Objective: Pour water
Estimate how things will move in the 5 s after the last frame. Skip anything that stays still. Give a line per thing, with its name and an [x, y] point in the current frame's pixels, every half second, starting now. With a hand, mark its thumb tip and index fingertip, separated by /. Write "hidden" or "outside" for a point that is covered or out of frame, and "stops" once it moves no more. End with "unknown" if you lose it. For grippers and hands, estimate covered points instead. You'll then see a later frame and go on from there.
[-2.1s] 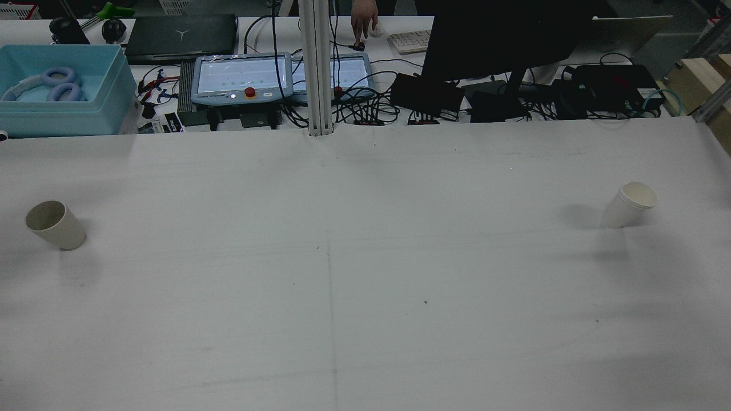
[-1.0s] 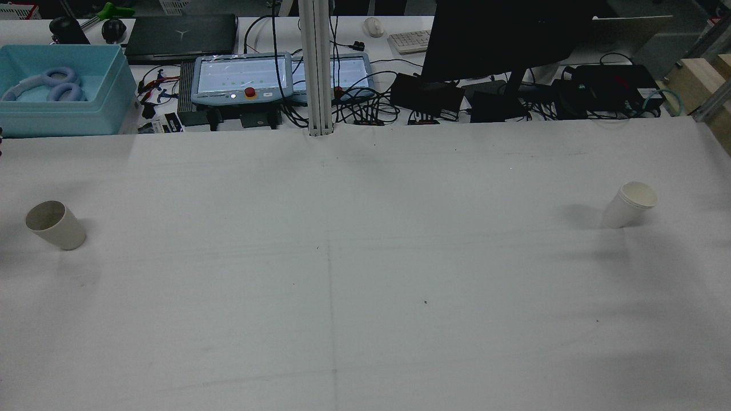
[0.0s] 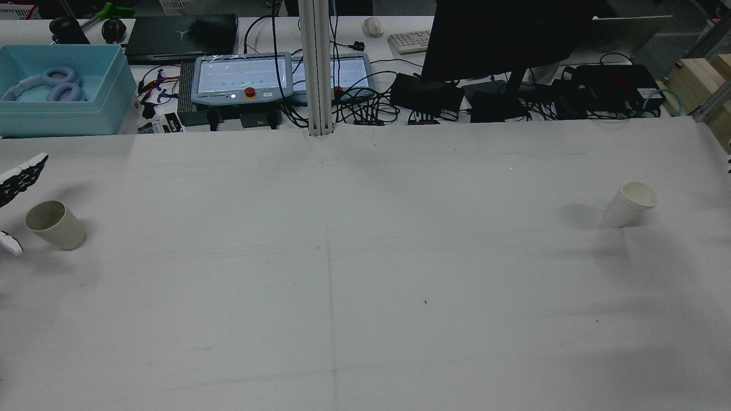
beige paper cup: [56, 225] [56, 225] [59, 225] [67, 225] [71, 224] [69, 225] [74, 220] [94, 193] [120, 165] [130, 151] [129, 145]
left robot hand: [21, 252]/[48, 155] [30, 263]/[56, 166] [51, 268]/[74, 174] [62, 266]/[87, 187] [66, 261]/[98, 212] [70, 258]/[94, 215] [87, 247]/[99, 209] [110, 212]/[119, 182] [139, 182]/[144, 152] [149, 167]/[153, 137] [148, 158]/[151, 129]
right robot hand: outside outside outside outside outside outside outside outside [693, 168]/[680, 119] [686, 178]/[674, 125] [676, 193]/[666, 135]

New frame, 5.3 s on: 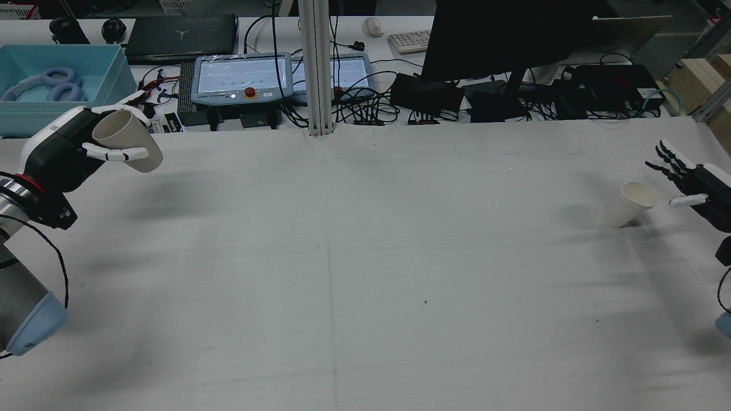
beige paper cup: [128, 140] [134, 135] [137, 134] [136, 136] [134, 137] [133, 139] [133, 140] [137, 140] [198, 159] [285, 188] [372, 218]
white paper cup: [629, 204] [629, 204] [629, 204] [629, 204] [629, 205] [629, 206] [630, 205] [637, 194] [654, 166] [661, 144] [665, 122]
left robot hand: [147, 153]/[150, 124] [154, 148]/[155, 119] [157, 146]/[157, 116] [156, 148]/[156, 119] [155, 149]/[155, 121] [153, 151]/[154, 123] [152, 152]/[153, 124] [156, 153]/[157, 125] [216, 174]/[219, 145] [301, 211]/[308, 179] [385, 247]/[397, 212]
right robot hand: [669, 203]/[660, 142] [664, 210]/[657, 147] [658, 216]/[652, 152] [648, 221]/[642, 156] [627, 226]/[625, 166] [620, 220]/[621, 175] [616, 212]/[619, 181] [621, 201]/[624, 171] [631, 179]/[635, 144] [637, 159]/[644, 121] [640, 140]/[650, 99]

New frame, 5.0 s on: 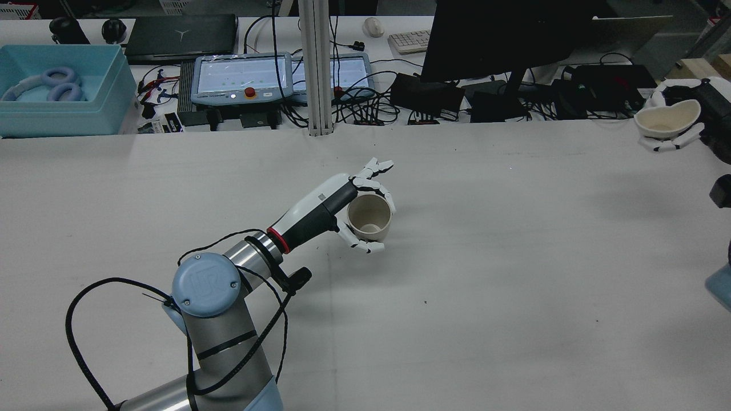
beige paper cup: [369, 217] [420, 235] [426, 245] [429, 249] [432, 245] [434, 239] [417, 216] [334, 184] [250, 152] [202, 156] [141, 165]
white paper cup: [667, 122] [619, 121] [567, 143] [513, 170] [495, 190] [502, 194] [556, 154] hidden hidden [710, 170] [696, 181]
left robot hand: [383, 247]/[394, 211] [430, 264]/[442, 228] [436, 273]/[446, 235] [438, 277]/[449, 240] [441, 272]/[450, 234] [443, 266]/[451, 228] [427, 244]/[435, 205] [347, 208]/[354, 174] [267, 173]/[273, 144] [219, 177]/[224, 147] [158, 186]/[164, 155]
right robot hand: [642, 140]/[652, 99] [597, 142]/[603, 99] [550, 166]/[551, 118] [506, 192]/[497, 149] [496, 209]/[479, 169] [507, 214]/[488, 175] [548, 177]/[541, 130] outside outside [694, 185]/[702, 148] [676, 192]/[676, 154]

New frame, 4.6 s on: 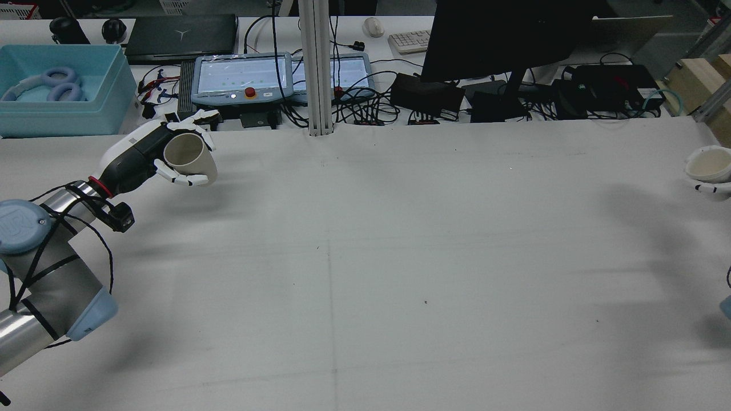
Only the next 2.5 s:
beige paper cup: [190, 159] [126, 169] [93, 198] [75, 214] stops
white paper cup: [710, 170] [692, 186] [686, 219] [693, 244] [715, 260] [729, 269]
left robot hand: [207, 179]/[212, 150] [143, 189]/[148, 158] [110, 217]/[116, 187] [88, 236]/[100, 197] [79, 247]/[103, 185] [73, 253]/[105, 178]
right robot hand: [694, 185]/[702, 148] [674, 193]/[672, 154] [704, 185]/[707, 141] [721, 180]/[726, 134] outside outside

